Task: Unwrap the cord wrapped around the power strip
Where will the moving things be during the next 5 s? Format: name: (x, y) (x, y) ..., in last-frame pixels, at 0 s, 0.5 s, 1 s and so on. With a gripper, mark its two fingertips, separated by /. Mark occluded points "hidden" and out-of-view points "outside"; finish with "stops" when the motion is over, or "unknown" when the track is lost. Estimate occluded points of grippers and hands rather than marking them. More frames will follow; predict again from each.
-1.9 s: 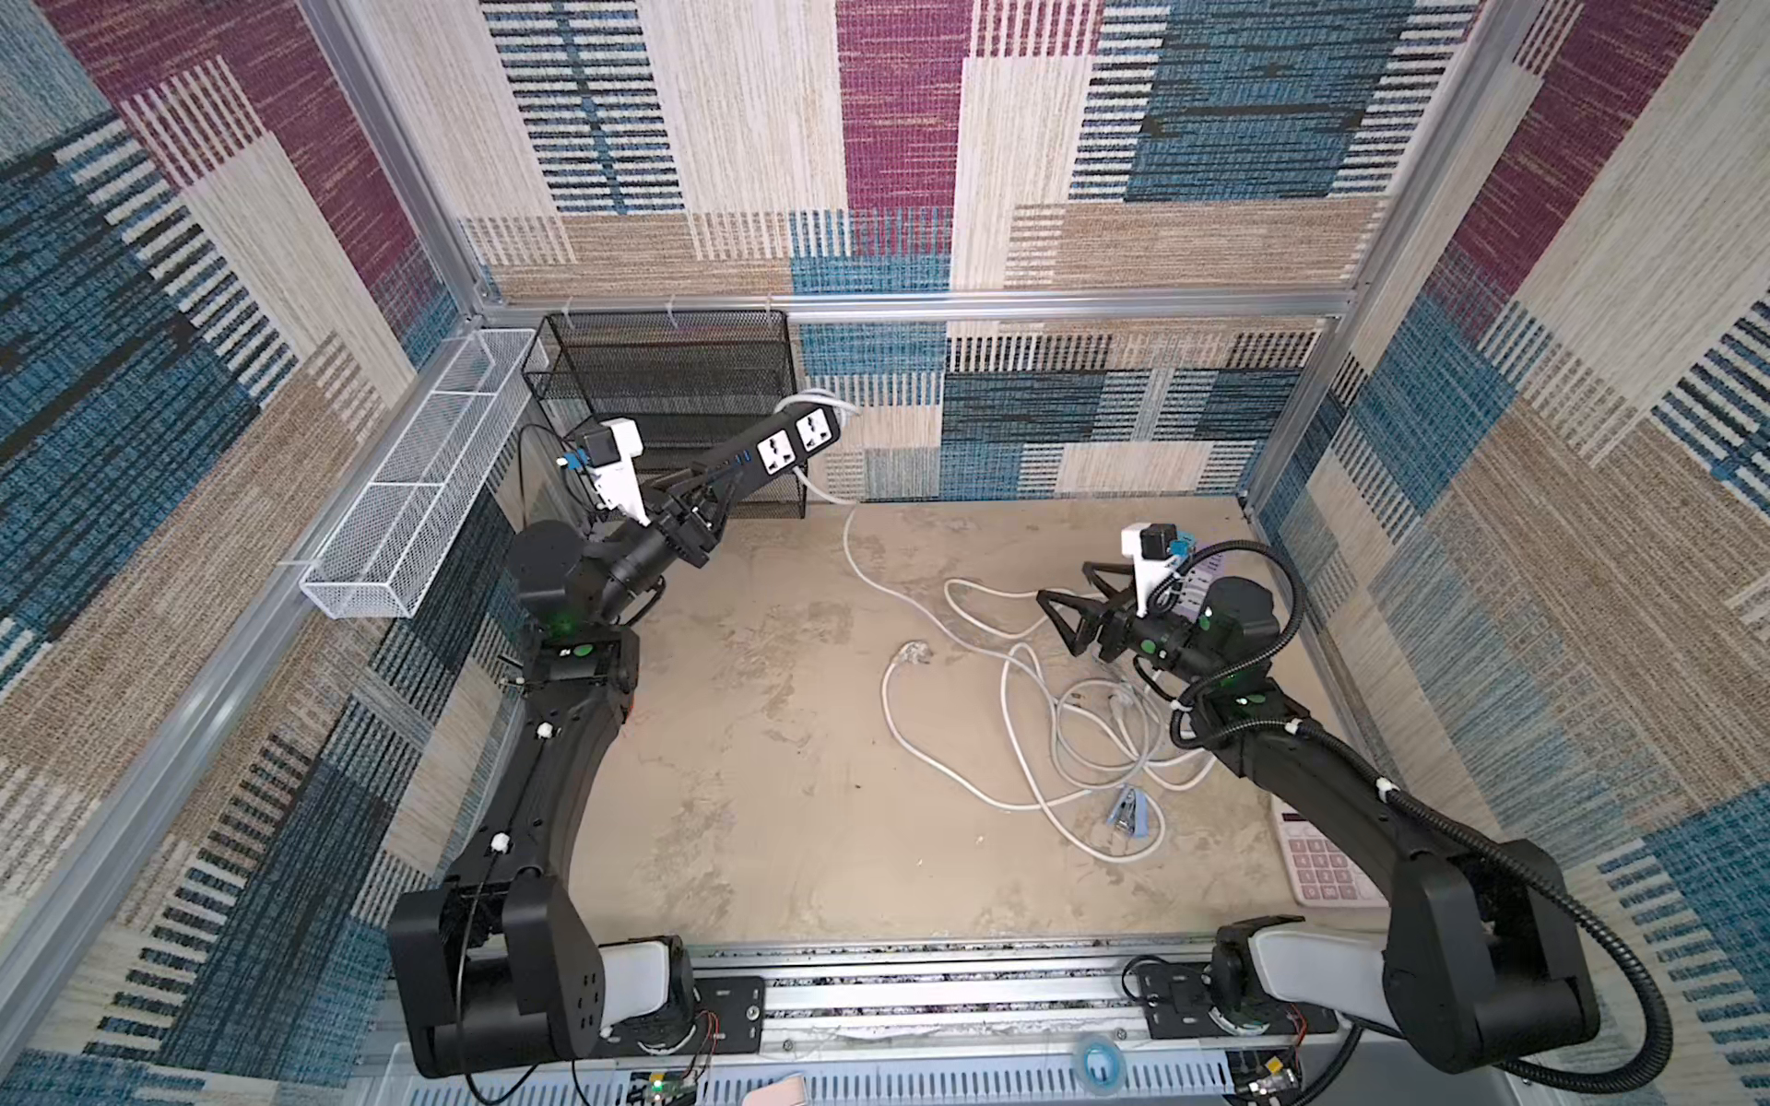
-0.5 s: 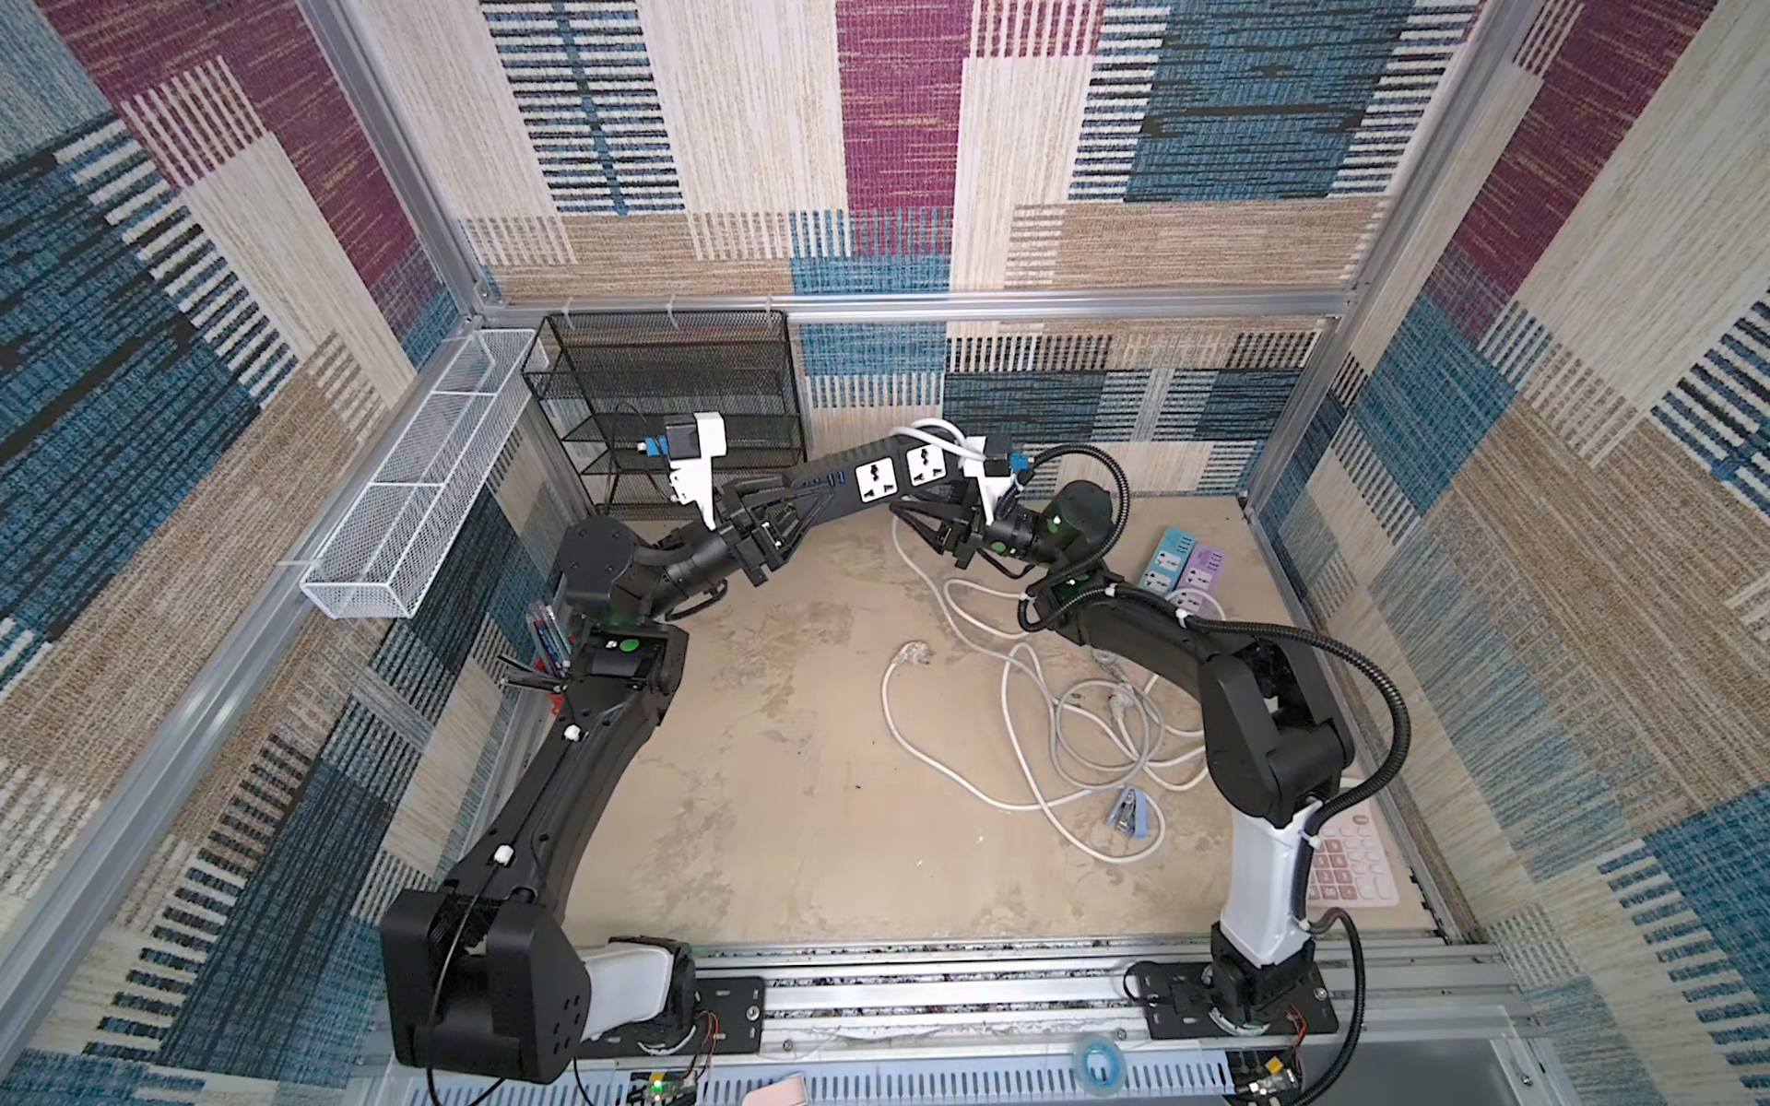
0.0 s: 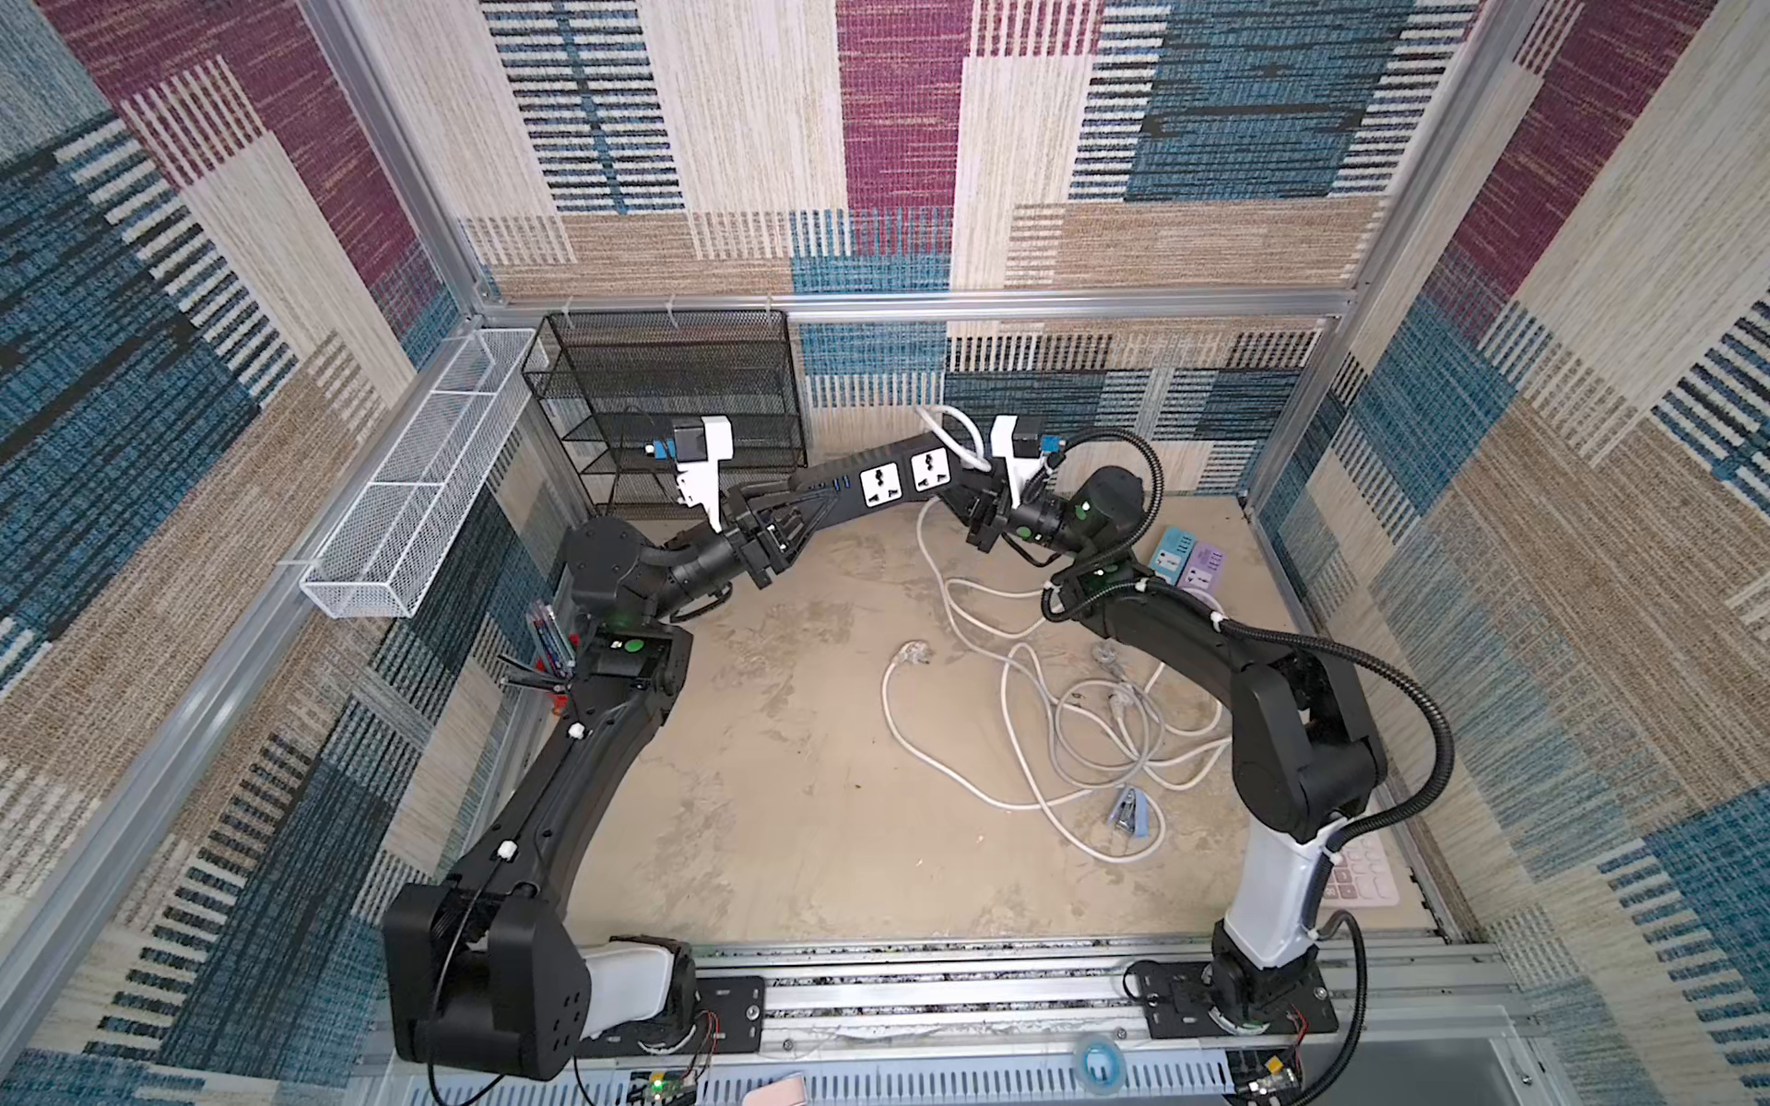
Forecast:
black power strip: (871, 487) (867, 489) (862, 492) (857, 495) (882, 517) (866, 514) (800, 503) (735, 492) (730, 491) (741, 483) (767, 485)
robot's left gripper: (826, 483)/(834, 493) (822, 506)/(838, 519) (789, 496)/(810, 507) (811, 492)/(829, 505) (838, 510)/(852, 523) (821, 513)/(838, 523) (708, 501)/(734, 504) (684, 498)/(710, 500) (693, 499)/(716, 501) (697, 498)/(720, 500) (729, 483)/(749, 486)
robot's right gripper: (922, 471)/(924, 466) (988, 391)/(990, 387) (983, 553)/(985, 548) (912, 562)/(914, 559) (915, 404)/(917, 400) (987, 337)/(990, 333) (1053, 460)/(1058, 458) (1075, 617)/(1080, 616) (1047, 696)/(1051, 696) (1039, 693)/(1055, 695) (1035, 625)/(1091, 617)

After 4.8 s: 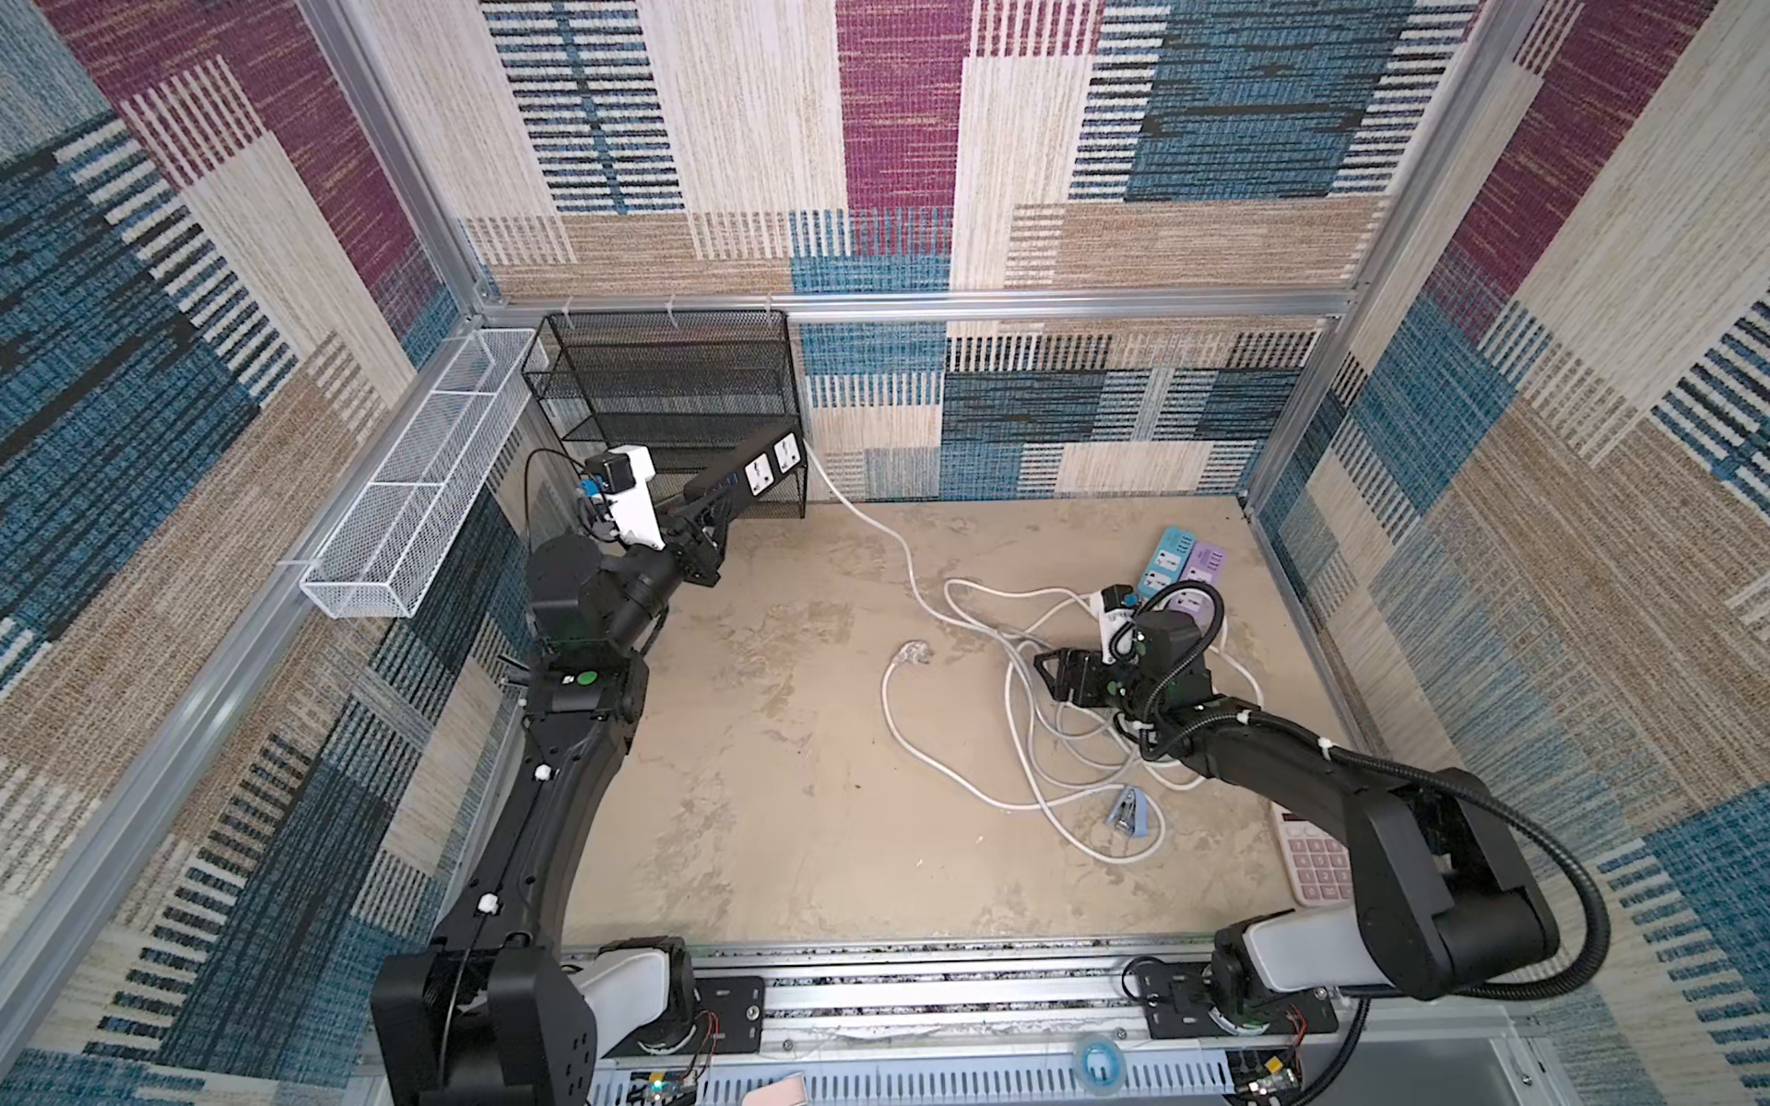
black power strip: (747, 476) (796, 500) (846, 525) (886, 545) (891, 547) (893, 547) (919, 538) (962, 523) (1037, 484) (1085, 504) (1101, 523)
white power cord: (996, 694) (1004, 705) (1011, 716) (1018, 725) (1018, 727) (1018, 727) (1020, 725) (1023, 722) stops
robot's left gripper: (710, 487)/(731, 489) (786, 483)/(804, 490) (853, 519)/(870, 527) (858, 535)/(875, 545) (860, 537)/(876, 546) (865, 539)/(880, 548) (862, 536)/(879, 544) (780, 517)/(847, 539) (767, 510)/(837, 530) stops
robot's right gripper: (1036, 661)/(1080, 661) (1002, 587)/(1058, 551) (937, 583)/(987, 506) (904, 582)/(942, 505) (890, 570)/(908, 523) (881, 575)/(908, 511) (887, 572)/(902, 530) (934, 556)/(957, 521) (1018, 482)/(1050, 471) (1079, 500)/(1109, 504) (1113, 539)/(1141, 548)

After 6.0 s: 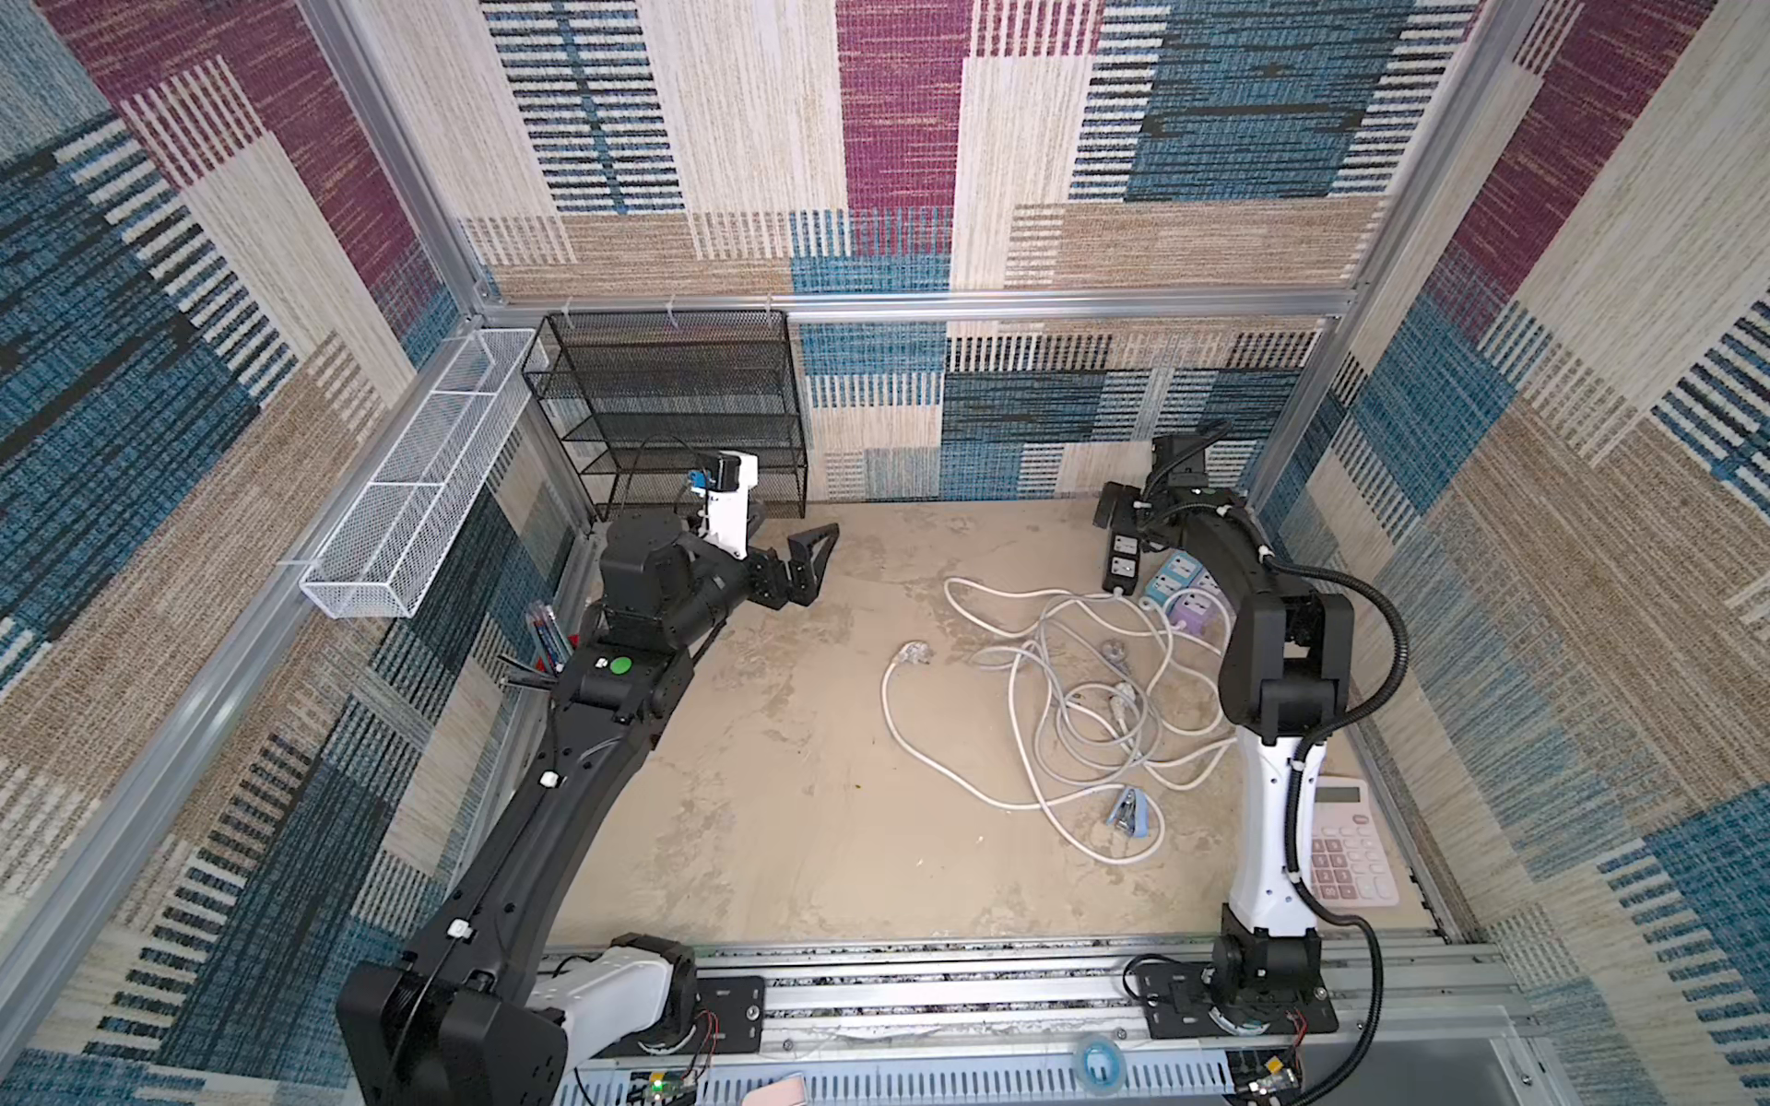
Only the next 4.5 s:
robot's left gripper: (766, 510)/(835, 529) (762, 511)/(833, 530) (733, 540)/(809, 550) (612, 695)/(693, 672) (635, 681)/(708, 670) (667, 665)/(736, 663) (682, 662)/(747, 666) stops
robot's right gripper: (1101, 509)/(1159, 524) (1036, 508)/(1098, 505) (1008, 598)/(1068, 577) (1018, 640)/(1075, 614) (1022, 647)/(1079, 619) (1062, 647)/(1130, 625) (1165, 652)/(1242, 660) (1140, 644)/(1214, 640) stops

